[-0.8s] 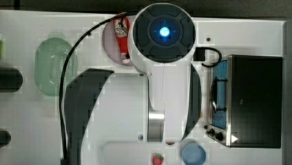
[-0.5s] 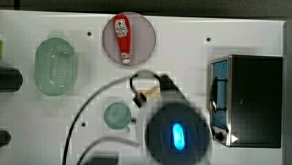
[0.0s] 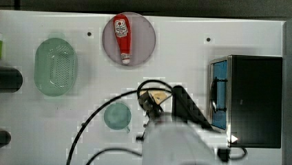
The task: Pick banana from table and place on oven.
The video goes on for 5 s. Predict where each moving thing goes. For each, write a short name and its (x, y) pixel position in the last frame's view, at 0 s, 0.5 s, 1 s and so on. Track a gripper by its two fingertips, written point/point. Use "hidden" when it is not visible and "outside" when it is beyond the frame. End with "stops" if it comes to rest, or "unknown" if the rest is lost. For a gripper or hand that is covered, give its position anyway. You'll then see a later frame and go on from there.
peeled toy banana: (153, 96) (153, 96) hidden hidden hidden hidden (171, 68) (197, 78) (239, 95) hidden (257, 102)
gripper: (170, 131)/(150, 102) (161, 107)/(149, 87) (158, 110)/(148, 94) (158, 110)/(149, 97) (153, 102)/(149, 97) (154, 100)/(150, 94) (163, 93)/(157, 84) (200, 86)/(194, 75) (250, 103)/(245, 94) (262, 112)/(255, 105) (281, 110)/(262, 94)

